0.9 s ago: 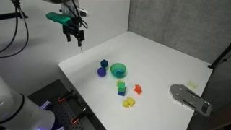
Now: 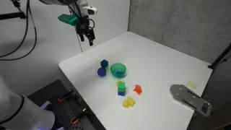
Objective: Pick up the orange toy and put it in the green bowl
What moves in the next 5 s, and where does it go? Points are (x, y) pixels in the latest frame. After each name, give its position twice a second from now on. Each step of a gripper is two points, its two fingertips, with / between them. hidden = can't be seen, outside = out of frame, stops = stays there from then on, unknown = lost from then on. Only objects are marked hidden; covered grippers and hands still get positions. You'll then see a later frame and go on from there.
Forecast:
orange toy: (138, 89) (138, 89) (138, 89) (138, 89) (138, 89) (138, 89) (138, 89) (138, 89) (139, 89) (139, 79) (129, 67)
gripper: (91, 46)/(83, 42) (104, 50)/(97, 45) (117, 58)/(112, 51) (126, 69)/(122, 62) (129, 72)/(125, 65) (133, 78)/(130, 70) (137, 86)/(135, 78) (139, 91)/(138, 82) (140, 92)/(139, 87) (141, 80)/(140, 77) (129, 67)/(128, 64)

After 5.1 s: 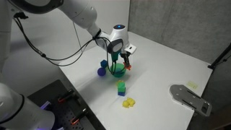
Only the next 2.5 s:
orange toy: (127, 66) (122, 69) stops
gripper: (128, 67)/(127, 64) (123, 67)/(121, 62) (123, 66)/(120, 59) (121, 61)/(117, 54) (117, 61)/(111, 54) (111, 55)/(104, 49)

